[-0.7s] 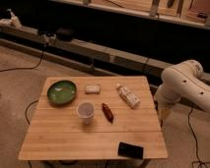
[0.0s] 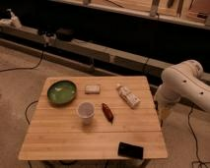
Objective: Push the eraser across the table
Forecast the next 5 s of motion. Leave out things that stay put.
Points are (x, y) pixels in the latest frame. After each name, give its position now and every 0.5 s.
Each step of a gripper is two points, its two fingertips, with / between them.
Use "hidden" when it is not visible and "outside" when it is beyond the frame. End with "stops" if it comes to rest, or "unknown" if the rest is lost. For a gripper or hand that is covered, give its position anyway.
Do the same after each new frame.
robot's right gripper: (162, 119)/(156, 99) (162, 119)/(156, 99) (162, 119)/(156, 99) (162, 119)/(156, 99) (161, 119)/(156, 99) (158, 134)/(152, 114) (160, 143)/(157, 133) (162, 144)/(161, 140) (157, 147)/(156, 142) (154, 151)/(154, 147) (152, 157)/(152, 152)

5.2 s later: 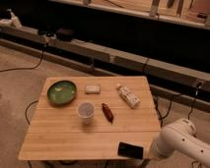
black rectangular eraser: (131, 151) (131, 151) (130, 150) (127, 149) (121, 148) (116, 146) (110, 145) (104, 146) (98, 146) (93, 147) (88, 147)
robot's right gripper: (152, 157)/(152, 153) (149, 158)/(149, 154) (146, 157)/(146, 152) (142, 152)/(142, 148) (136, 151)/(136, 147) (131, 149)/(130, 145) (124, 147)/(124, 143) (119, 147)/(118, 142) (112, 147)/(111, 142) (107, 147)/(106, 143) (102, 146)/(101, 142)

